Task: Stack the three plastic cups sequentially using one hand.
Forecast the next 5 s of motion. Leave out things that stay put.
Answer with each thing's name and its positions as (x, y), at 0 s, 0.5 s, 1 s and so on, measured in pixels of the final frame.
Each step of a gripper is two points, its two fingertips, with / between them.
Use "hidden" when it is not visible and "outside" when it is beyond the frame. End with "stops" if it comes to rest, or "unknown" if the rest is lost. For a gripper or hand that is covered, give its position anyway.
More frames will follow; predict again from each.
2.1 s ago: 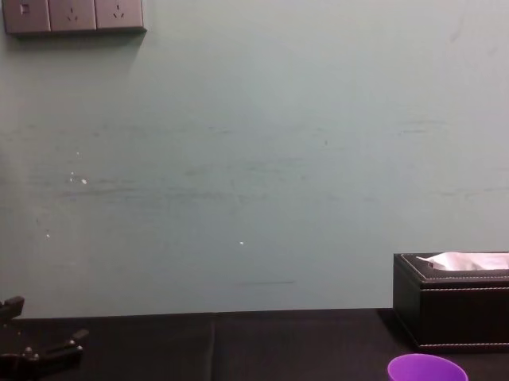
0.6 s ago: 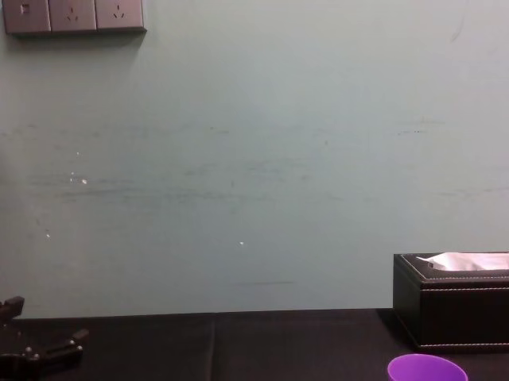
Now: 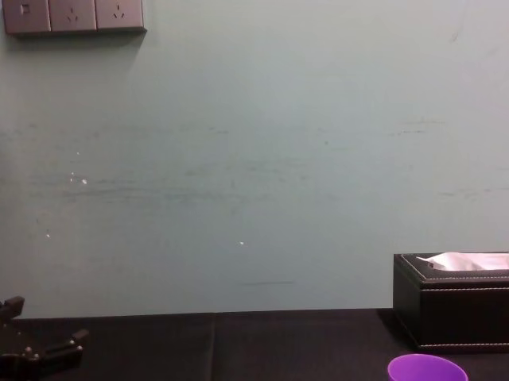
blue plastic cup: hidden hidden hidden (437, 364) (390, 353) (331, 340) (319, 350) (314, 359) (313, 371) (313, 375) (313, 377)
right gripper: outside outside outside (406, 379)/(445, 348) (359, 368)/(396, 335) (301, 351)/(334, 318) (289, 363)/(323, 328) (285, 374)/(319, 338) (283, 379)/(317, 351) (280, 379)/(320, 351) (307, 361)/(353, 330)

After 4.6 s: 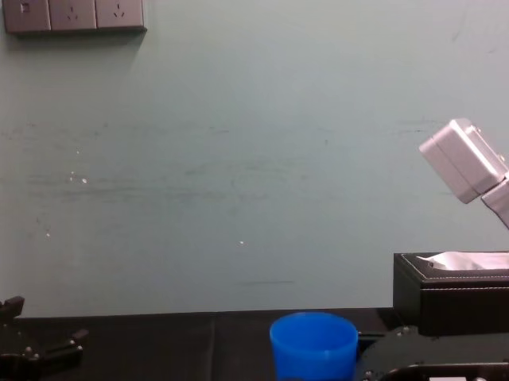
right gripper: (280, 379)/(321, 351) (314, 356)/(362, 325) (349, 331)/(403, 299) outside outside outside outside outside outside outside outside

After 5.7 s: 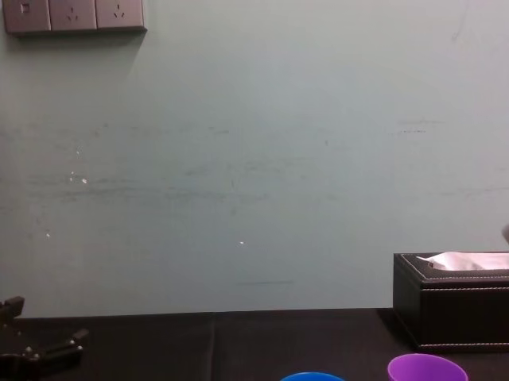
purple plastic cup: (425, 379) (425, 379) (427, 379) (421, 367) (397, 304) (364, 275) (332, 296) (324, 310) (321, 326) (318, 341) (314, 350)
right gripper: outside outside outside (392, 369)/(427, 362) (371, 317)/(407, 290) (340, 287)/(375, 264) (309, 310)/(342, 282) (301, 327)/(332, 296) (298, 346)/(330, 312) (295, 362)/(327, 327) (292, 373)/(321, 337)

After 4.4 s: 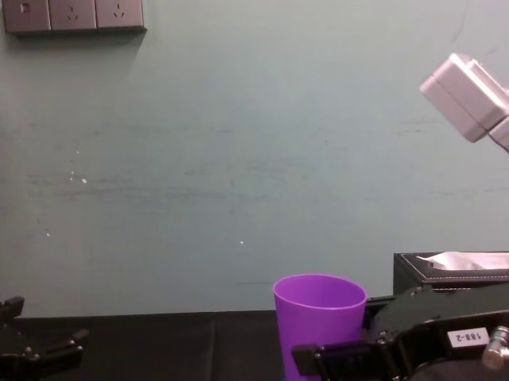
purple plastic cup: (319, 339) (315, 348) (311, 357) (313, 365) (314, 371) (314, 379) stops
right gripper: (296, 360)/(328, 325) (292, 371)/(322, 335) (290, 379)/(318, 344) (292, 379)/(320, 351) (289, 379)/(326, 352) (282, 374)/(338, 339) (306, 339)/(361, 302) (374, 324)/(438, 296) (397, 352)/(462, 322) (404, 361)/(471, 332) (402, 360)/(469, 330)

